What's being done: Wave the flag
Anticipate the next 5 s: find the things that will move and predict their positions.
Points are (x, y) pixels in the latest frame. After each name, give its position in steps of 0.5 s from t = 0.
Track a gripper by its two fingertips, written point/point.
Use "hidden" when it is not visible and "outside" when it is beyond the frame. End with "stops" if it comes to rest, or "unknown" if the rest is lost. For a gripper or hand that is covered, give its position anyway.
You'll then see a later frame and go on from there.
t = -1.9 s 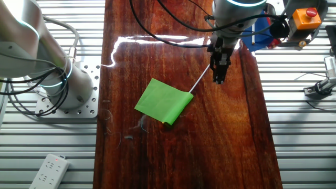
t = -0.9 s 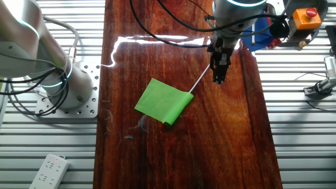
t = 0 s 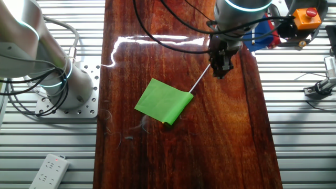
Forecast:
gripper: (212, 60)/(216, 76) (213, 68)/(214, 69) (213, 68)/(213, 68) (213, 68)/(213, 68) (215, 68)/(215, 68) (221, 67)/(221, 67) (226, 69)/(226, 69) (229, 74)/(229, 74) (230, 75)/(230, 75) (227, 72)/(227, 72) (223, 70)/(223, 70)

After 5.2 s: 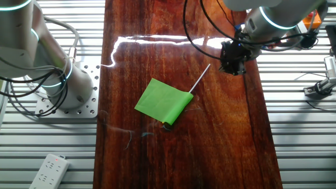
gripper: (222, 70)/(222, 70) (218, 70)/(218, 70) (214, 71)/(214, 71) (212, 72)/(212, 72) (210, 72)/(210, 72) (208, 70)/(211, 74) (207, 70)/(210, 75) stops

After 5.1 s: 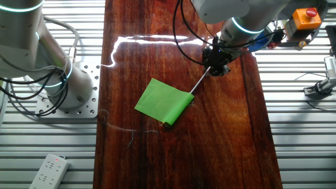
green flag on white stick: (166, 100) (166, 101) (166, 101) (166, 101) (163, 97) (159, 90) (159, 89) (163, 90) (173, 101) (188, 120) (197, 125)
gripper: (205, 71)/(208, 75) (207, 73)/(207, 73) (205, 72)/(208, 75) (205, 71)/(208, 75) (205, 72)/(207, 76) (206, 73)/(206, 74) (209, 72)/(209, 73) (212, 67)/(212, 68) (217, 76)/(217, 77) (230, 88)/(231, 88) (242, 90)/(243, 91)

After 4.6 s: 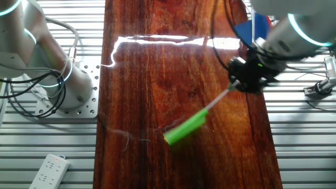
green flag on white stick: (191, 122) (198, 125) (194, 112) (184, 88) (180, 76) (179, 75) (179, 76) (179, 81) (184, 94) (187, 108) (190, 117)
gripper: (231, 89)/(231, 89) (243, 90)/(243, 90) (242, 76)/(243, 76) (234, 57)/(234, 58) (227, 45)/(228, 46) (228, 45)/(229, 45) (228, 45)/(228, 46) (228, 50)/(228, 50) (233, 66)/(233, 66) (232, 73)/(232, 74) (229, 80)/(229, 81)

